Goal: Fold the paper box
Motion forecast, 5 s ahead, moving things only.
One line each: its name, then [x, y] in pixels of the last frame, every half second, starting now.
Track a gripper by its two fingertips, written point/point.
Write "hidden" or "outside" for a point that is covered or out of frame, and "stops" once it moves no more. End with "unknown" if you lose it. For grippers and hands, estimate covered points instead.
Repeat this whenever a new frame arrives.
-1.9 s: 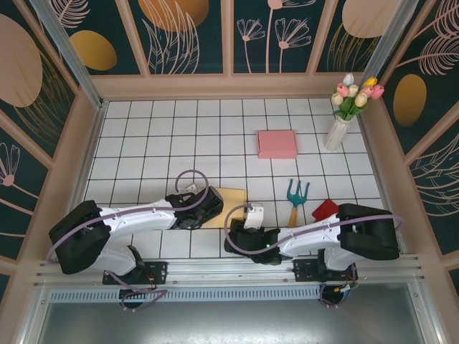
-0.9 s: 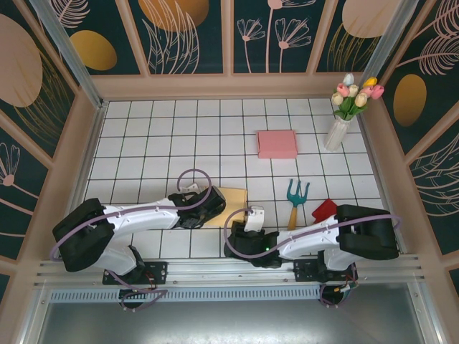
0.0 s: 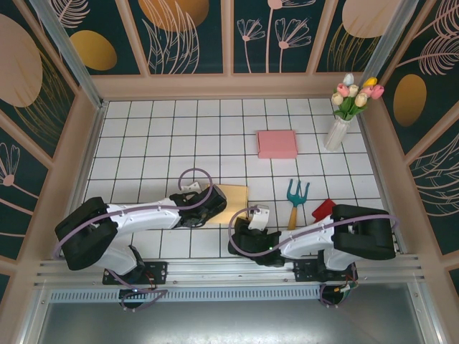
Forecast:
yellow paper box: [227, 204] [227, 202] [229, 198] [230, 197] [231, 195] [230, 195] [232, 195] [237, 197] [243, 198] [244, 197] [247, 201]
robot's left gripper: [202, 213]/[217, 205] [205, 212]/[219, 203] [207, 210]/[221, 201] [211, 211]/[226, 202] [216, 211]/[232, 206] [200, 167]/[219, 165] [221, 178]/[234, 179] [232, 177]/[244, 178] [225, 176]/[241, 177] [220, 195]/[234, 195] [229, 198]/[241, 198]
robot's right gripper: [241, 218]/[247, 219] [244, 219]/[250, 220] [245, 211]/[251, 212] [247, 201]/[253, 202] [254, 197]/[256, 197] [260, 193]/[261, 194] [257, 195]/[258, 195] [259, 190]/[261, 191] [269, 200]/[270, 200] [261, 218]/[262, 218] [252, 221]/[253, 222]

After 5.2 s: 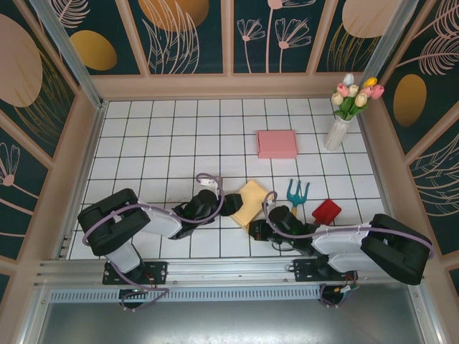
yellow paper box: [250, 204] [244, 196] [244, 196] [244, 196] [244, 196] [238, 182] [232, 167] [226, 156] [223, 151] stops
robot's left gripper: [230, 199]/[242, 198] [225, 197]/[239, 195] [212, 200]/[226, 199] [224, 215]/[235, 214] [227, 217]/[238, 214] [230, 211]/[242, 208] [212, 176]/[226, 170] [201, 150]/[214, 144] [193, 149]/[207, 143] [160, 140]/[183, 132] [119, 170]/[146, 160]
robot's right gripper: [248, 227]/[248, 227] [254, 216]/[254, 216] [259, 185]/[274, 186] [245, 169]/[261, 168] [242, 172]/[256, 169] [242, 177]/[255, 175] [242, 166]/[254, 166] [231, 148]/[242, 149] [233, 145]/[246, 147] [245, 138]/[265, 138] [305, 146]/[333, 153]

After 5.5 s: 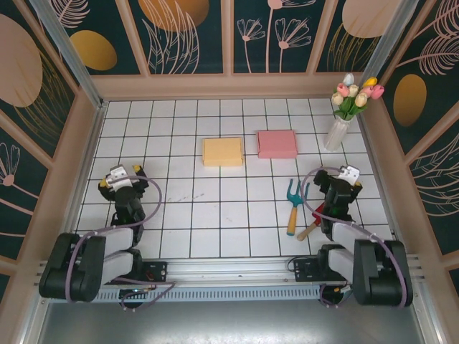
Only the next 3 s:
robot's left gripper: [108, 178]/[133, 167] [119, 161]/[144, 155] [119, 160]/[145, 154] [120, 160]/[145, 154] [122, 159]/[148, 154] stops
robot's right gripper: [327, 168]/[351, 179] [316, 161]/[339, 168] [314, 152]/[338, 157] stops

